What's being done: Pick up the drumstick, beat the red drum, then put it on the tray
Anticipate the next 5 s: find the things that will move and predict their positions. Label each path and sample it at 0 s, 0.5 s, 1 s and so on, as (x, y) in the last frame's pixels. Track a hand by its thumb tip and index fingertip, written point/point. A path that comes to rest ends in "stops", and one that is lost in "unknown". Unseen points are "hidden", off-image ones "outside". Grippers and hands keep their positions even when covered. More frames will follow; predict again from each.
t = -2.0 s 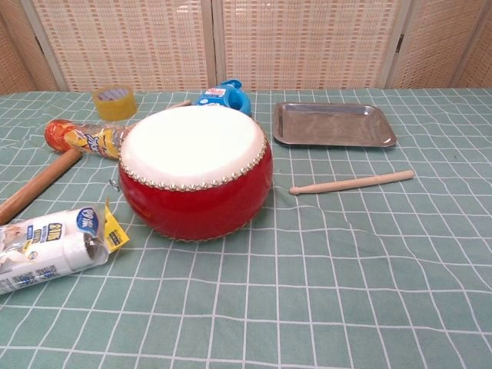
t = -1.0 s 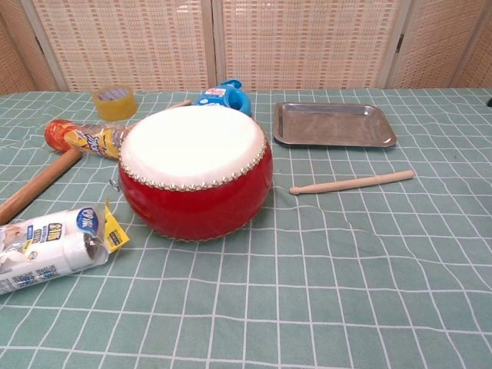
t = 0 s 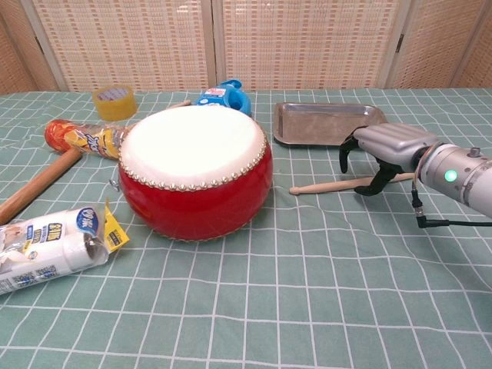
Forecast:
light wooden drumstick: (352, 183) (352, 183) (358, 172) (370, 130) (401, 105) (397, 131) (400, 148) (400, 151) (387, 151) (375, 159) (376, 159)
black and silver five-fingered robot hand: (355, 189)/(344, 172) (338, 194)/(330, 181) (342, 179)/(338, 167) (362, 130)/(358, 120) (400, 99)/(385, 101) (396, 117)/(384, 118) (386, 129)/(374, 120) (369, 152)/(357, 144) (350, 178)/(343, 175) (343, 185)/(347, 186) (342, 181)/(355, 179)

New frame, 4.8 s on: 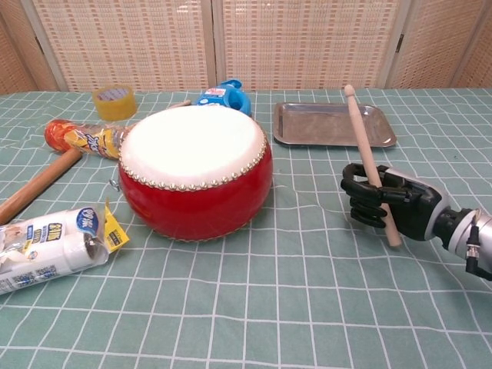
light wooden drumstick: (372, 166) (381, 149) (381, 108) (342, 84) (286, 92) (258, 91) (271, 101) (258, 56) (271, 85) (277, 96) (278, 97)
black and silver five-fingered robot hand: (342, 183)/(350, 183) (341, 178)/(364, 174) (344, 139)/(364, 141) (327, 109)/(345, 108) (290, 102)/(303, 97) (266, 97)/(278, 91) (279, 105)/(291, 98) (270, 65)/(281, 59) (278, 90)/(291, 82) (285, 101)/(297, 94) (286, 102)/(298, 95)

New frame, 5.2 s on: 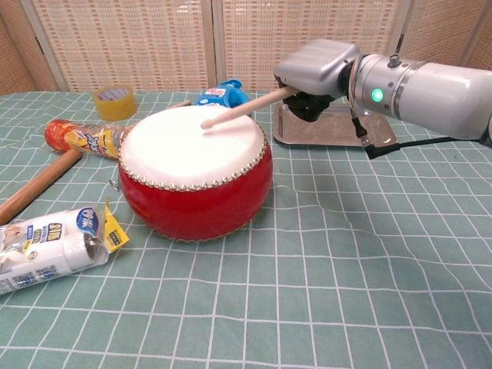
light wooden drumstick: (278, 95) (264, 66) (270, 82) (279, 103) (307, 48) (340, 71) (339, 86) (333, 99) (342, 115) (337, 108) (337, 108)
black and silver five-fingered robot hand: (284, 100)/(297, 93) (275, 72)/(288, 65) (279, 87)/(291, 80) (286, 108)/(298, 101) (315, 60)/(329, 53) (347, 83)/(359, 77) (347, 98)/(357, 91) (339, 111)/(345, 93) (344, 119)/(342, 82) (359, 86)/(350, 54) outside

